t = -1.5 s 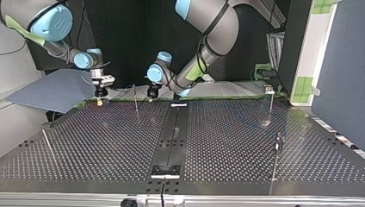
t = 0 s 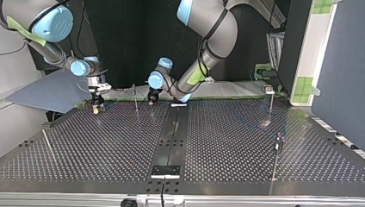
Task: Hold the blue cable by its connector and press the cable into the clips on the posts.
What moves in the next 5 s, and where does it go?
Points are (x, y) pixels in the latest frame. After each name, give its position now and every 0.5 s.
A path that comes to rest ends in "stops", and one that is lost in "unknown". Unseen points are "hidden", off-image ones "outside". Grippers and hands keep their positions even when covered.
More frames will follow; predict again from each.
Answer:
blue cable: (208, 100) (208, 100) (208, 100) (208, 98) (209, 93) (209, 89) stops
robot's left gripper: (151, 104) (153, 106) (152, 107) (148, 104) (151, 97) (144, 89) (138, 80) (140, 79) (138, 83) stops

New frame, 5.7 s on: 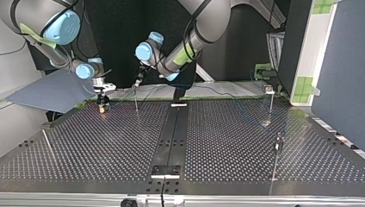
robot's left gripper: (138, 83) (136, 82) (138, 89) (139, 89) (143, 86) (147, 81) (153, 75) (160, 67) (169, 58) (177, 52) (184, 42)
robot's right gripper: (106, 109) (106, 109) (108, 109) (111, 109) (112, 110) (113, 110) (113, 110) (114, 110) (111, 111) (107, 110) (105, 109)

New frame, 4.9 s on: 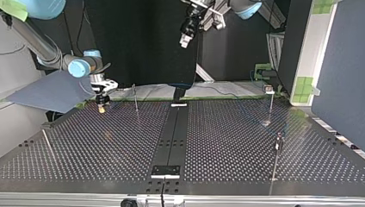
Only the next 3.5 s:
robot's left gripper: (183, 45) (188, 34) stops

